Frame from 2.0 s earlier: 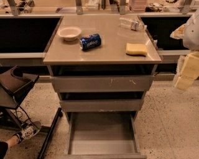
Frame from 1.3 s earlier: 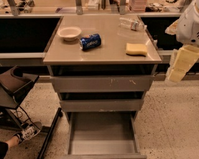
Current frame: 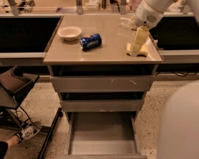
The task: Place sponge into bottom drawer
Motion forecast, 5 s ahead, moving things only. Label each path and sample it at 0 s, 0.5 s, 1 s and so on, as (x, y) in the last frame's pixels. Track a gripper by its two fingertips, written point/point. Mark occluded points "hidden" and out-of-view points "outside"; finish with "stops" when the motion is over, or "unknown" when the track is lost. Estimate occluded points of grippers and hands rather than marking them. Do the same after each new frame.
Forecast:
yellow sponge: (136, 50) (136, 50) (136, 50) (136, 50) (136, 50) (136, 50) (136, 50) (136, 50) (143, 48) (152, 43) (163, 35)
robot gripper: (132, 55)/(127, 25) (131, 51)/(126, 20) (129, 52)/(127, 24) (128, 55)/(129, 32) (126, 57)/(129, 37) (125, 59)/(129, 40) (124, 59)/(128, 42) (123, 57)/(127, 44) (129, 51)/(131, 43) (137, 45)/(140, 37) (144, 37)/(147, 29)

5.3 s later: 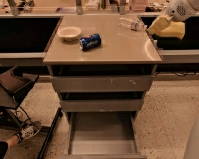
yellow sponge: (170, 30) (176, 34) (182, 34) (178, 39) (166, 52) (146, 69) (138, 76) (132, 82) (114, 107) (108, 117) (105, 123)
robot gripper: (149, 32)/(152, 24) (153, 34)/(156, 26) (156, 32)/(161, 23) (153, 36)/(158, 26) (144, 49)/(149, 38) (125, 68)/(130, 56) (119, 75)/(123, 63) (113, 82)/(117, 70) (99, 107)/(103, 97) (94, 117)/(98, 107) (93, 123)/(96, 114)

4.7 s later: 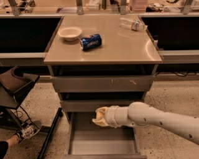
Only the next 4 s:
yellow sponge: (106, 120) (104, 125) (101, 132) (100, 137) (100, 140) (101, 142) stops
robot gripper: (93, 120)/(96, 111) (92, 125)/(95, 116) (90, 131)/(93, 124) (89, 136)/(93, 129) (90, 139)/(94, 133) (91, 140)/(95, 134) (92, 140)/(95, 134) (91, 141)/(96, 134) (91, 142)/(97, 134)

